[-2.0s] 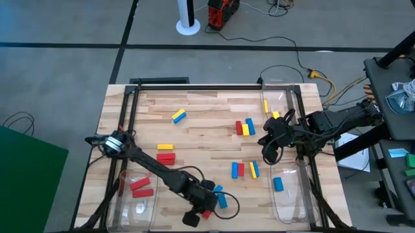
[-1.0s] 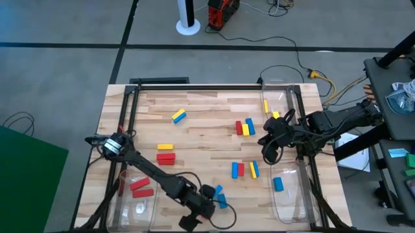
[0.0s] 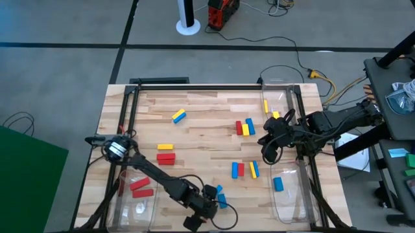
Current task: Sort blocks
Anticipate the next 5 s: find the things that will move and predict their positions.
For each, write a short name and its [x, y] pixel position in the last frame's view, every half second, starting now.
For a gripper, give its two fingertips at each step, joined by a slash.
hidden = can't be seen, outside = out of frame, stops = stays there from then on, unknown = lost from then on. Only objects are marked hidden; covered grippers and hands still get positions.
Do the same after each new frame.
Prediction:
red arch block: hidden [207, 212] [207, 212] hidden hidden [185, 201] [161, 203] [139, 205] [138, 200] [140, 197] [144, 203]
left gripper: [213, 205]/[204, 222] [212, 206]/[205, 222] [211, 207]/[205, 220] [210, 206]/[203, 219] [207, 203]/[202, 216] [193, 196]/[192, 210] [161, 196]/[160, 210] [141, 197]/[138, 212] [140, 193]/[136, 207] [141, 188]/[137, 203] [145, 182]/[137, 202]
right gripper: [265, 127]/[261, 142] [265, 127]/[261, 142] [265, 127]/[261, 142] [265, 127]/[261, 142] [265, 127]/[261, 142] [265, 126]/[260, 141] [262, 126]/[257, 140] [252, 125]/[246, 138] [246, 125]/[240, 139] [242, 126]/[237, 140] [241, 125]/[235, 139]

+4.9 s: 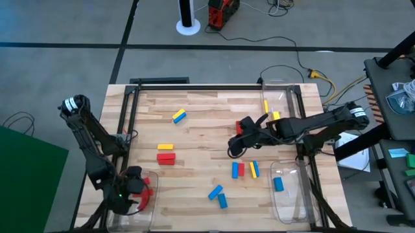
left gripper: [144, 183]/[137, 203] [147, 179]/[139, 197] [162, 163]/[158, 181] [178, 148]/[177, 165] [182, 135]/[187, 149] [182, 132]/[188, 145] stops
right gripper: [242, 126]/[236, 140] [238, 121]/[230, 135] [237, 115]/[223, 129] [233, 114]/[221, 127] [243, 119]/[234, 132] [241, 128]/[237, 146] [239, 136]/[237, 155] [238, 146]/[236, 164] [238, 149]/[237, 167] [237, 151]/[235, 169] [236, 155]/[235, 173]

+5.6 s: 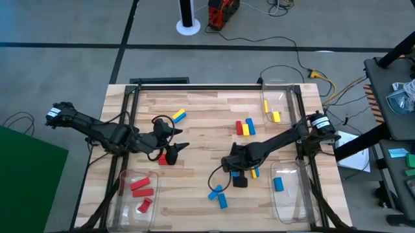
blue block: [235, 170] [235, 170] [235, 170] [239, 167] hidden hidden hidden [291, 186] [290, 186] [290, 186] [286, 185]
left gripper: [184, 131]/[190, 144] [184, 131]/[190, 144] [184, 131]/[190, 144] [184, 130]/[190, 144] [184, 130]/[191, 144] [183, 134]/[189, 149] [180, 143]/[185, 157] [177, 151]/[182, 166] [182, 158]/[186, 173] stops
right gripper: [235, 160]/[235, 179] [235, 162]/[235, 179] [235, 162]/[235, 178] [238, 159]/[239, 175] [254, 161]/[257, 177] [268, 166]/[272, 182] [277, 171]/[281, 187] [286, 177]/[290, 192] [289, 179]/[292, 194] [288, 178]/[292, 194] [284, 177]/[290, 195]

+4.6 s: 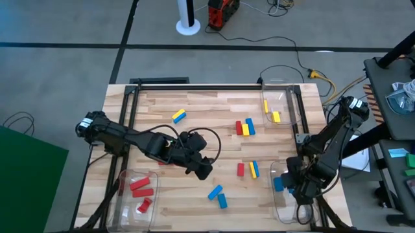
yellow block: hidden hidden hidden hidden hidden [165, 147] [165, 147] [165, 147] [166, 146] [168, 144] [176, 136]
left gripper: [183, 159]/[187, 173] [183, 159]/[187, 173] [179, 157]/[183, 172] [172, 148]/[174, 163] [165, 138]/[164, 154] [161, 133]/[159, 148] [164, 135]/[162, 150] [166, 139]/[165, 151] [167, 141]/[166, 150] [168, 141]/[168, 147] [177, 133]/[176, 139]
right gripper: [288, 178]/[292, 194] [283, 177]/[290, 195] [283, 178]/[289, 197] [272, 157]/[272, 176] [260, 137]/[255, 155] [252, 119]/[241, 136] [250, 112]/[236, 128] stops

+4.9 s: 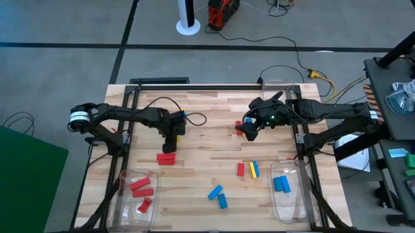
yellow block: [172, 139] [192, 123] [202, 110] [214, 110] hidden hidden [230, 110] [248, 103] [277, 91] [277, 98] [274, 109]
left gripper: [173, 136]/[172, 142] [193, 120]/[192, 126] [203, 106]/[202, 113] [212, 107]/[212, 113] [218, 109]/[218, 115] [219, 107]/[219, 117] [220, 104]/[221, 117] [218, 104]/[220, 117] stops
right gripper: [250, 111]/[235, 127] [245, 111]/[233, 123] [233, 103]/[224, 112] [227, 104]/[221, 113] [224, 106]/[221, 115] [224, 108]/[223, 115] [228, 108]/[228, 113] [249, 100]/[248, 106] [278, 88]/[277, 95] [279, 90]/[277, 99] [279, 90]/[273, 102]

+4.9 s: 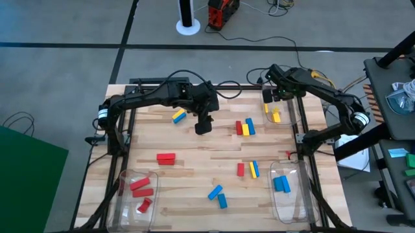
left gripper: [213, 107]/[214, 120] [227, 105]/[229, 117] [232, 108]/[234, 117] [234, 111]/[235, 121] [235, 115]/[235, 125] [237, 118]/[236, 130] [238, 119]/[237, 131] stops

